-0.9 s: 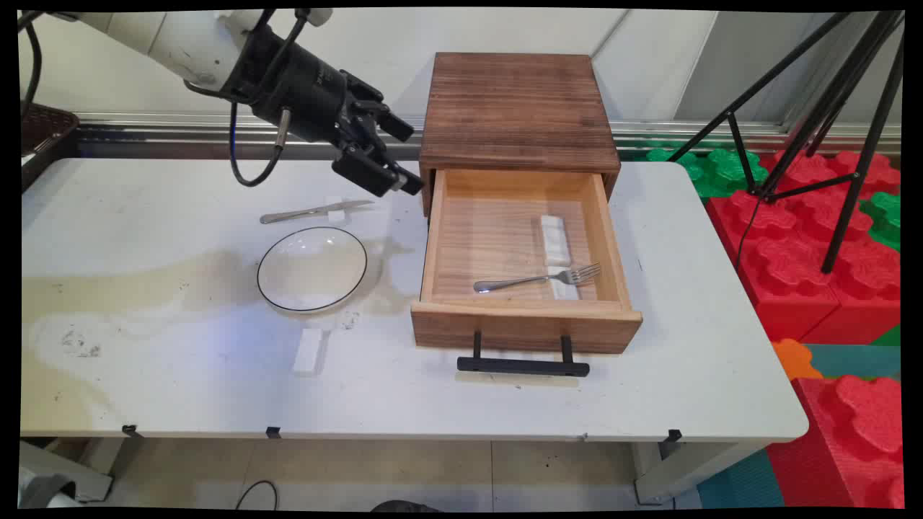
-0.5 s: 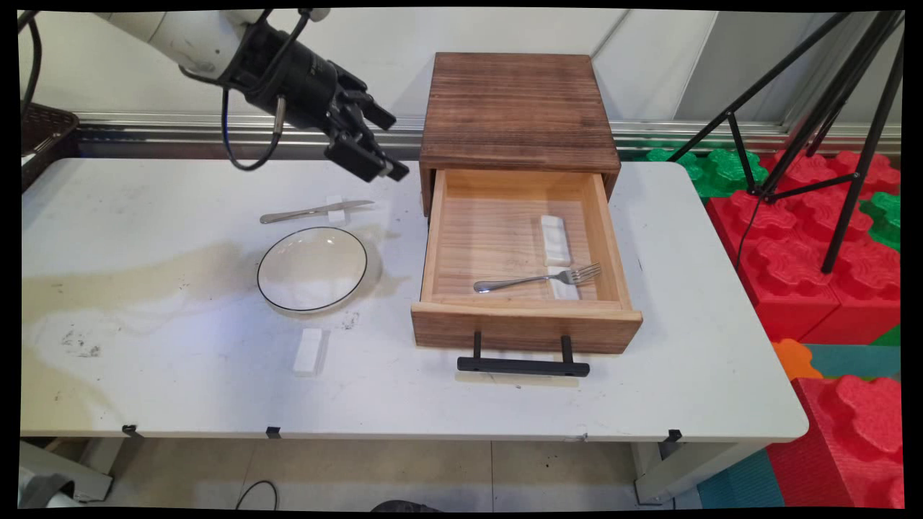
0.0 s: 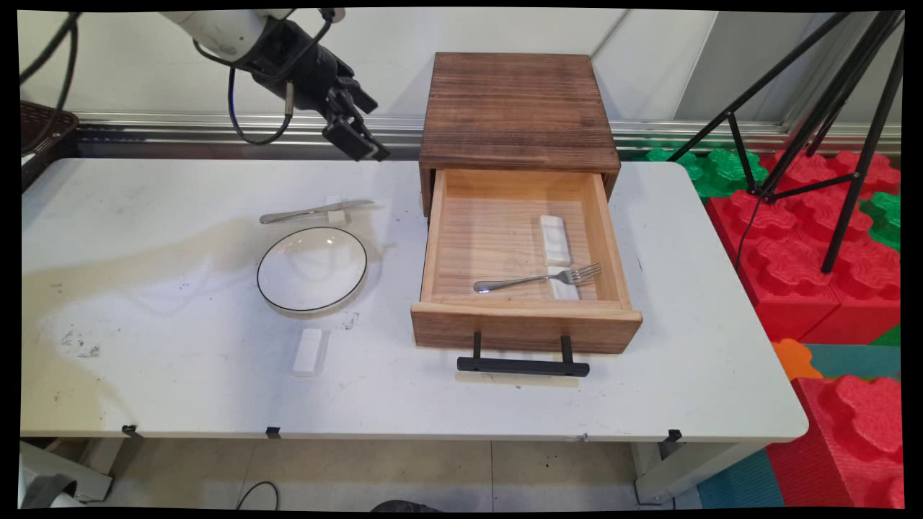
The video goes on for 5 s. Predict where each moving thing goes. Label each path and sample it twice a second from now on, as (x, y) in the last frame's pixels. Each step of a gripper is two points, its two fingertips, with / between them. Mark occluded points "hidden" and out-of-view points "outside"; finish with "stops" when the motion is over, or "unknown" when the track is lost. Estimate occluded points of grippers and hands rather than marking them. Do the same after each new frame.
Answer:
silver table knife: (314, 211) (314, 211) (314, 211) (314, 211) (314, 211) (314, 211) (314, 211) (314, 210) (313, 208) (308, 204) (301, 170)
black robot gripper: (384, 156)/(374, 108) (356, 160)/(347, 116) (330, 172)/(322, 130) (310, 190)/(304, 155) (305, 205)/(300, 178) (311, 213)/(306, 190) (316, 219)/(312, 202) (317, 218)/(314, 210) (316, 213)/(313, 206) (311, 208)/(308, 201) (304, 175)/(301, 168)

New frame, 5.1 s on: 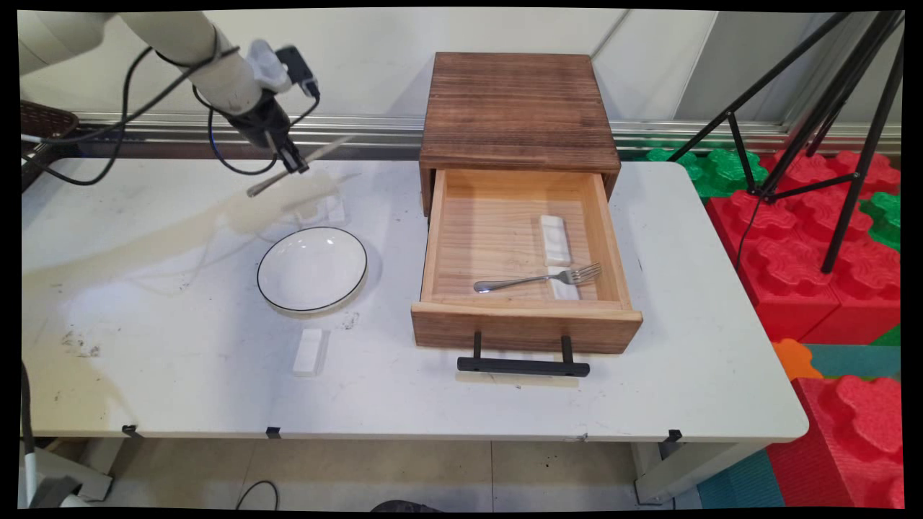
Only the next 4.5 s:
silver table knife: (300, 166) (322, 132) (388, 108) (472, 122) (524, 154) (535, 185) (531, 208) (527, 220) (522, 229) (519, 236)
black robot gripper: (303, 170)/(300, 163) (323, 137)/(320, 130) (388, 115)/(385, 107) (469, 130)/(466, 122) (520, 162)/(518, 154) (531, 192)/(530, 183) (528, 216)/(526, 207) (522, 228)/(521, 219) (519, 236)/(517, 227) (518, 242)/(516, 234)

